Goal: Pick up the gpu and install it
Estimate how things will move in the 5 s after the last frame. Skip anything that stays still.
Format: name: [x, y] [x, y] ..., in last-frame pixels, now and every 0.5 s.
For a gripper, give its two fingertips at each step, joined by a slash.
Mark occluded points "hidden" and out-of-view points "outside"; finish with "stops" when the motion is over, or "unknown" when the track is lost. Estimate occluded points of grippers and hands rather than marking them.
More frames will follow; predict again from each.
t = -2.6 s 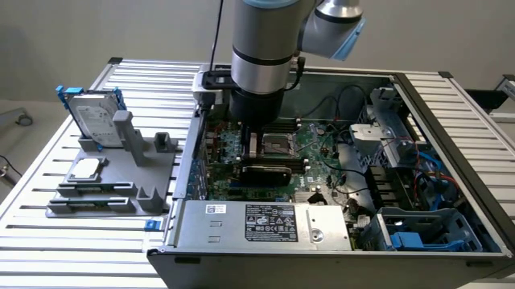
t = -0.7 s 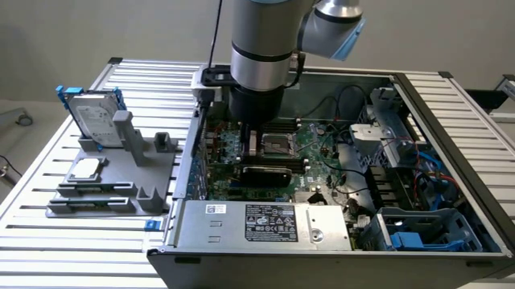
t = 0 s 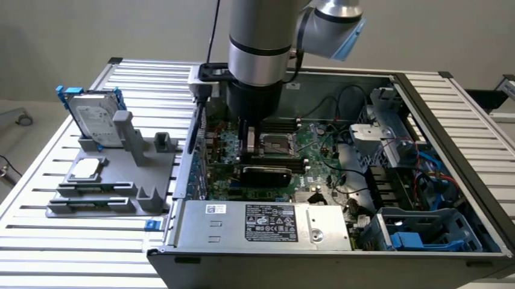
gripper: [246, 157]/[246, 158] [243, 156]/[243, 156] [235, 156]/[235, 156] [229, 159]/[229, 159] [223, 159]/[223, 159] [219, 159]/[219, 159] [216, 158]/[216, 158] stops

